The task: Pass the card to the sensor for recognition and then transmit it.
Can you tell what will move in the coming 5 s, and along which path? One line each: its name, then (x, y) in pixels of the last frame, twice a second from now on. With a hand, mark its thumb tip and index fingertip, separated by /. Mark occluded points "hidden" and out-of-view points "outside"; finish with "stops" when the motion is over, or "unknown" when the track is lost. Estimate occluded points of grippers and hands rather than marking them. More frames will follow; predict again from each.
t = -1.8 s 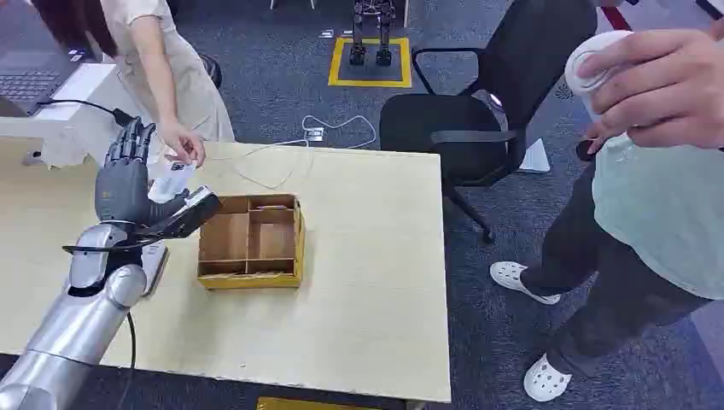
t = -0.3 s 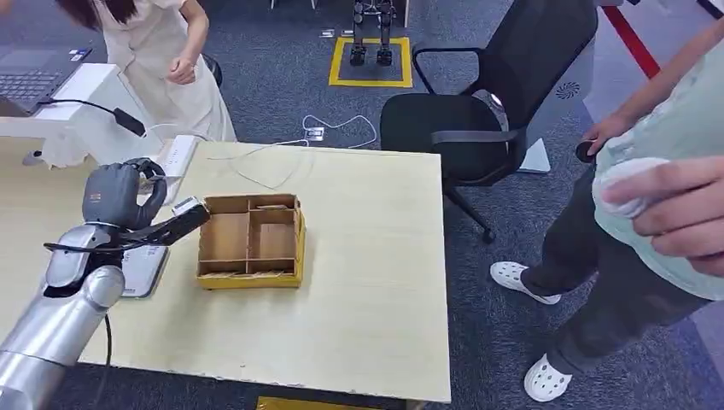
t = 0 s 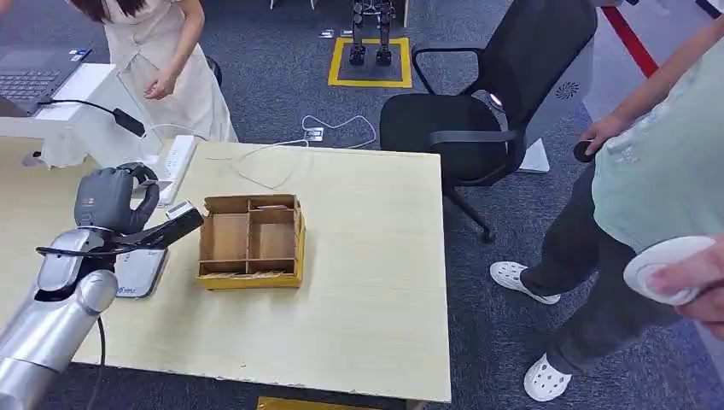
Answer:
white card: (150, 187) hidden hidden hidden hidden hidden hidden hidden hidden (144, 284) (147, 251)
white VR controller: (681, 279) (690, 364) (661, 342) (642, 329) (624, 318) (610, 314) (599, 316) (595, 326) (600, 321) (618, 219) (602, 86)
left robot hand: (154, 186)/(150, 178) (104, 227)/(103, 216) (106, 268)/(104, 261) (125, 276)/(122, 268) (142, 282)/(137, 274) (149, 284)/(144, 275) (152, 282)/(148, 273) (153, 281)/(148, 272) (154, 284)/(150, 275) (154, 284)/(149, 275) (147, 241)/(144, 234)
human hand (woman in white dress) on the left: (147, 93)/(150, 97) (159, 109)/(162, 114) (159, 108)/(162, 113) (158, 106)/(160, 113) (157, 105)/(159, 112) (156, 104)/(159, 111) (156, 104)/(158, 111) (156, 104)/(158, 111) (156, 104)/(158, 111) (157, 99)/(160, 106) (167, 67)/(166, 75)
human hand (operator with watch) on the right: (652, 281)/(679, 308) (664, 381)/(654, 338) (628, 350)/(626, 317) (607, 336)/(609, 305) (588, 324)/(594, 293) (576, 320)/(590, 289) (565, 322)/(580, 291) (561, 333)/(573, 302) (566, 327)/(575, 297) (583, 215)/(592, 224) (567, 68)/(576, 112)

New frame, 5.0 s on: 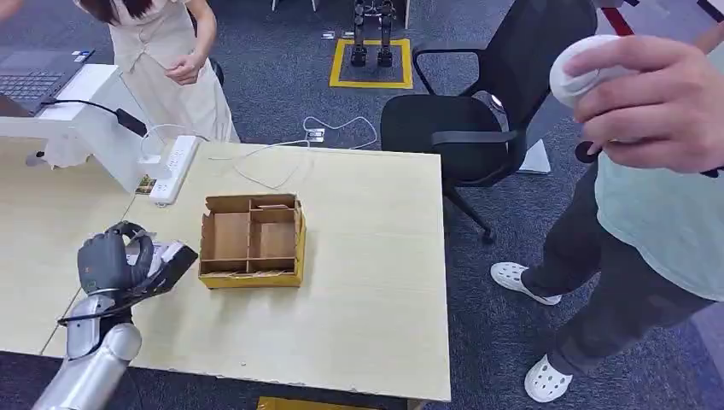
white card: (147, 251) (143, 172) (141, 123) (151, 108) (157, 77) (135, 53) (106, 66) (88, 74) stops
white VR controller: (602, 86) (552, 48) (520, 29) (539, 29) (571, 17) hidden hidden hidden (704, 93) (683, 117) (665, 132)
left robot hand: (147, 241)/(144, 234) (144, 170)/(139, 162) (144, 125)/(140, 117) (157, 133)/(140, 105) (163, 153)/(144, 97) (142, 177)/(161, 122) (132, 233)/(160, 165) (136, 278)/(169, 204) (160, 293)/(190, 223) (186, 292)/(208, 223) (216, 298)/(230, 231)
human hand (woman in white dress) on the left: (167, 67)/(166, 75) (155, 82)/(163, 103) (150, 100)/(158, 121) (159, 102)/(155, 112) (162, 72)/(152, 83) (144, 51)/(138, 60) (147, 82)/(144, 89) (155, 103)/(156, 110) (164, 109)/(169, 114) stops
human hand (operator with watch) on the right: (567, 68)/(576, 112) (524, 27)/(528, 65) (496, 10)/(499, 46) (512, 14)/(514, 53) (542, 6)/(540, 45) outside outside outside (673, 99)/(698, 116) (648, 121)/(671, 136) (635, 136)/(660, 152)

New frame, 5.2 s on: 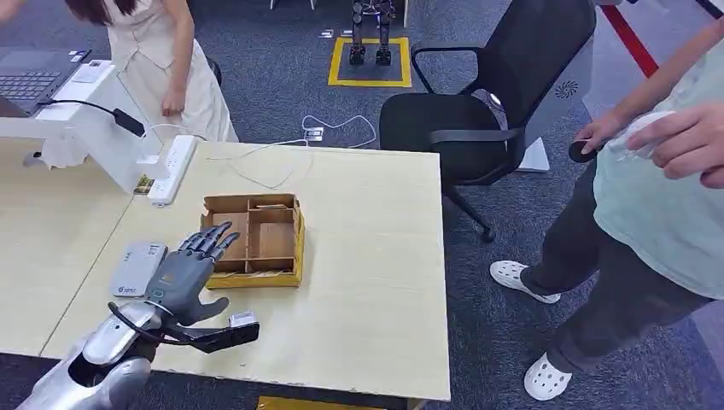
yellow card: (223, 275) (223, 275) (223, 275) (222, 275) (221, 274) (218, 268) (214, 260) (179, 207) (162, 147) (168, 111) (169, 104)
white VR controller: (658, 138) (652, 151) (646, 163) (645, 167) (646, 169) hidden hidden hidden hidden (590, 0) (586, 0)
left robot hand: (227, 301)/(239, 234) (227, 299)/(237, 233) (227, 297)/(236, 232) (223, 288)/(229, 245) (217, 277)/(221, 262) (214, 268)/(215, 258) (212, 259)/(210, 249) (178, 207)/(178, 197) (161, 150)/(161, 140) (167, 115)/(165, 105) (169, 109)/(166, 99)
human hand (woman in white dress) on the left: (164, 109)/(169, 114) (164, 109)/(169, 114) (164, 109)/(169, 114) (164, 109)/(169, 114) (164, 109)/(169, 114) (168, 104)/(171, 110) (173, 99)/(175, 105) (172, 77)/(171, 82) (178, 73)/(188, 93) (169, 77)/(182, 106) (172, 92)/(178, 109)
human hand (operator with watch) on the right: (629, 143)/(655, 159) (621, 156)/(648, 171) (614, 169)/(642, 184) (614, 174)/(640, 189) (617, 177)/(640, 192) outside outside outside outside outside outside

